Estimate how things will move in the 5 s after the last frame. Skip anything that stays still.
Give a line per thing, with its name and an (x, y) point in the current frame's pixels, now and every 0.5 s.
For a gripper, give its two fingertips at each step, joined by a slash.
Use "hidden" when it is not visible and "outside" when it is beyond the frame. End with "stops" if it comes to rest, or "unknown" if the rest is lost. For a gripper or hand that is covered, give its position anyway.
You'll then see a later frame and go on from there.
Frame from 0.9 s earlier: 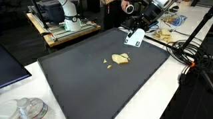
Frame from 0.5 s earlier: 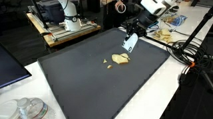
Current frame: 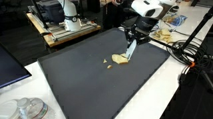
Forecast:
white scraper with markers: (131, 50) (140, 57) (137, 53) (130, 49) (123, 48) (114, 45) (114, 38) (118, 31) (113, 34) (110, 36) (106, 35)
gripper: (128, 48)/(128, 48) (135, 55)/(136, 55) (130, 52)/(130, 52) (123, 50)/(124, 50) (117, 51)/(117, 50) (109, 48)/(110, 48) (116, 37)/(116, 37) (116, 36)/(116, 35) (110, 39)/(110, 39) (108, 41)/(108, 41) (101, 40)/(102, 40)

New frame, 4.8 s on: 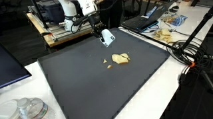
white scraper with markers: (107, 38) (105, 30) (111, 20) (112, 22) (111, 28) (119, 39) (128, 45) (129, 45) (129, 45) (128, 45) (125, 45)
gripper: (104, 42)/(104, 41) (101, 34)/(101, 34) (105, 23)/(106, 23) (106, 25)/(106, 25) (105, 30)/(105, 30) (112, 41)/(112, 41) (122, 46)/(122, 45) (123, 45)/(124, 46) (122, 44)/(123, 44) (122, 45)/(123, 45) (119, 45)/(119, 45)

